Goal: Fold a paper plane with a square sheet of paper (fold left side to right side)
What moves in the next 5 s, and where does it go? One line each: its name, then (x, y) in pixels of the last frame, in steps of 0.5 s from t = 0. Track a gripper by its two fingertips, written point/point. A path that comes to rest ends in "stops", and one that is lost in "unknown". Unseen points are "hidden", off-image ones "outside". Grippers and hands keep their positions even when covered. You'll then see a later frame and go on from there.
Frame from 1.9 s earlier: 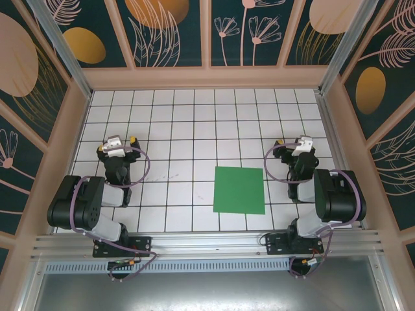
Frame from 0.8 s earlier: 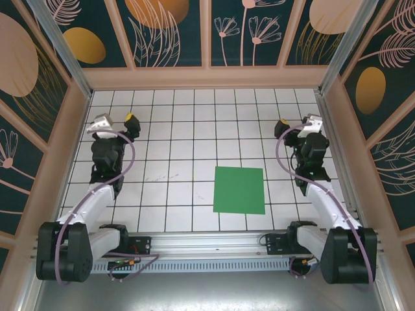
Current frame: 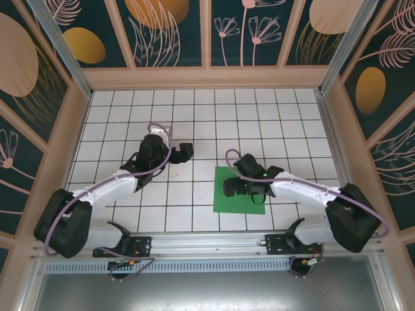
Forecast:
green paper sheet: (239, 190) (235, 187) (224, 173) (218, 165) (217, 165) (217, 164) (217, 162) (220, 160) (223, 154) (222, 148) (220, 142)
robot's left gripper: (171, 145)/(190, 145) (162, 143)/(183, 142) (150, 141)/(173, 138) (168, 151)/(184, 148) (193, 163)/(201, 161) (199, 175)/(207, 173) (201, 173)/(208, 171) (200, 170)/(208, 168) (185, 139)/(196, 139) (196, 128)/(202, 138) (203, 134)/(203, 134)
robot's right gripper: (229, 188)/(250, 185) (227, 192)/(247, 187) (214, 175)/(234, 172) (208, 162)/(227, 159) (220, 149)/(239, 147) (220, 152)/(239, 149) (216, 155)/(232, 153) (218, 159)/(226, 158) (222, 143)/(228, 141) (221, 138)/(224, 132) (223, 136)/(227, 130)

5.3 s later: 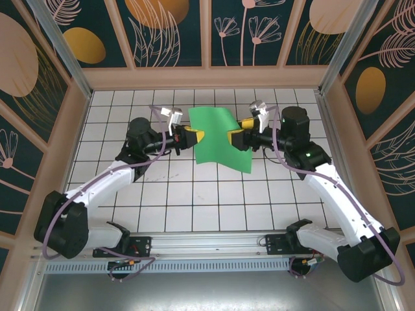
green paper sheet: (220, 138) (218, 145) (217, 153) (216, 155) (217, 156) (224, 156) stops
robot's left gripper: (203, 132)/(203, 133) (206, 145)/(206, 145) (201, 153)/(201, 153) (200, 152)/(201, 152) (201, 150)/(208, 150) (214, 146)/(220, 144) (219, 148)/(224, 146) (220, 147)/(223, 146) (219, 147)/(222, 146) (210, 145)/(217, 143) (213, 153)/(221, 152)
robot's right gripper: (228, 134)/(237, 125) (237, 138)/(251, 134) (237, 152)/(238, 152) (230, 153)/(231, 153) (231, 157)/(231, 157) (231, 157)/(231, 157) (233, 154)/(233, 154) (229, 146)/(235, 148) (228, 150)/(228, 150) (235, 154)/(235, 154) (236, 155)/(236, 155)

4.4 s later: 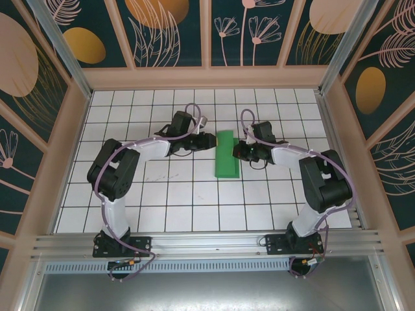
robot's left gripper: (212, 144)/(217, 143) (213, 153)/(221, 151) (214, 153)/(221, 153) stops
robot's right gripper: (233, 153)/(233, 153) (236, 155)/(236, 155) (237, 155)/(238, 156) (243, 146)/(253, 148) (254, 143)/(269, 148) (253, 143)/(268, 149) (253, 144)/(267, 149) (252, 144)/(267, 150) (252, 144)/(266, 150) (250, 145)/(263, 151) (239, 155)/(239, 155)

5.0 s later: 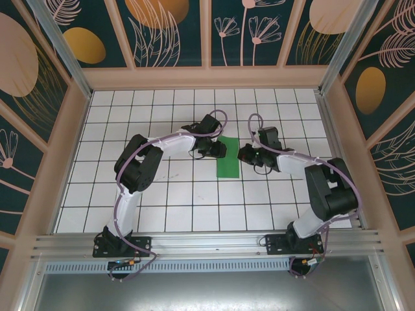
robot's left gripper: (215, 154)/(223, 154) (215, 154)/(223, 154) (214, 153)/(223, 154) (222, 144)/(227, 144) (223, 154)/(227, 155) (220, 157)/(224, 157) (210, 154)/(214, 154) (222, 159)/(225, 160) (221, 160)/(225, 161) (221, 160)/(225, 161) (219, 164)/(222, 165)
robot's right gripper: (239, 155)/(239, 155) (236, 158)/(236, 158) (236, 159)/(236, 159) (235, 159)/(236, 159) (235, 159)/(236, 159) (235, 159)/(236, 159) (235, 159)/(236, 159) (235, 159)/(235, 159) (236, 158)/(236, 158) (227, 148)/(227, 148) (226, 153)/(226, 153)

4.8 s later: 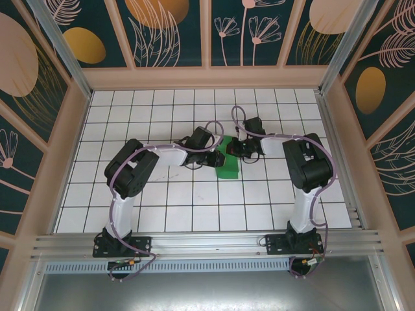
robot's left gripper: (220, 161)/(223, 162) (218, 171)/(220, 172) (216, 182)/(219, 183) (220, 168)/(222, 169) (221, 176)/(223, 177) (219, 185)/(220, 185) (220, 155)/(222, 155) stops
robot's right gripper: (227, 152)/(227, 152) (226, 153)/(226, 153) (226, 154)/(226, 154) (226, 154)/(226, 154) (226, 154)/(226, 154) (226, 154)/(226, 154) (226, 154)/(226, 154) (226, 154)/(226, 154) (230, 138)/(231, 138) (230, 174)/(230, 174) (230, 175)/(231, 175)

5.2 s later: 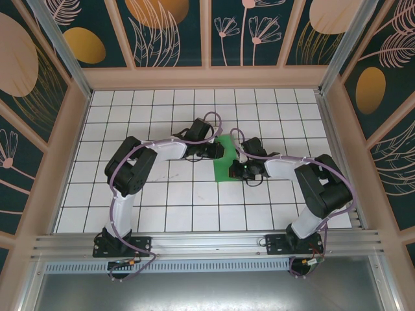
robot's left gripper: (221, 153)/(223, 153) (220, 155)/(220, 155) (217, 151)/(218, 151) (217, 143)/(217, 143) (218, 137)/(219, 137) (208, 128)/(210, 128) (206, 138)/(208, 138) (220, 152)/(221, 152) (218, 155)/(220, 155) stops
robot's right gripper: (230, 175)/(231, 175) (230, 175)/(231, 175) (231, 175)/(231, 175) (231, 174)/(231, 174) (231, 173)/(231, 173) (231, 174)/(232, 174) (237, 154)/(246, 157) (242, 160)/(255, 165) (240, 163)/(252, 168) (235, 167)/(244, 173) (231, 163)/(239, 169)

